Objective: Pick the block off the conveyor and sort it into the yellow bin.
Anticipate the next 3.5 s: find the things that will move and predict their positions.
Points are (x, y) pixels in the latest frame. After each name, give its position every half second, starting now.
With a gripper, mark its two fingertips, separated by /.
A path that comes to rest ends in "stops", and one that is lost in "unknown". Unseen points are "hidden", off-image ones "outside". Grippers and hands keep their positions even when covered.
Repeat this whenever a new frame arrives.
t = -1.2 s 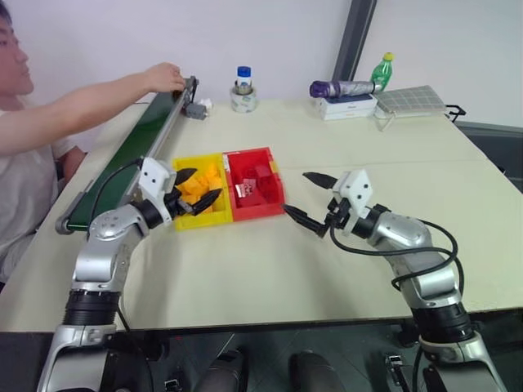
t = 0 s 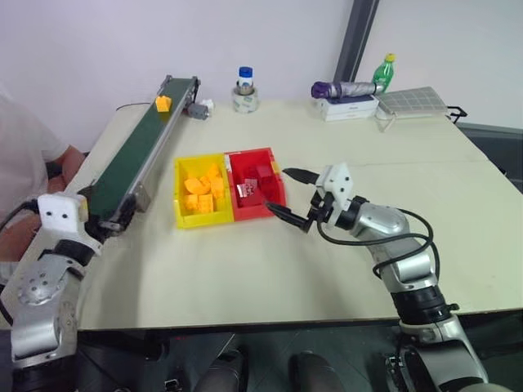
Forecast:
yellow toy block: (163, 104) (156, 113) (149, 124) (141, 135) (132, 148) (123, 161) (119, 170) (178, 158)
left gripper: (95, 183)/(134, 194) (68, 194)/(113, 193) (71, 190)/(116, 188) (74, 193)/(119, 188) (83, 181)/(123, 177) (92, 169)/(128, 167) (103, 169)/(128, 168) (167, 153)/(186, 156)

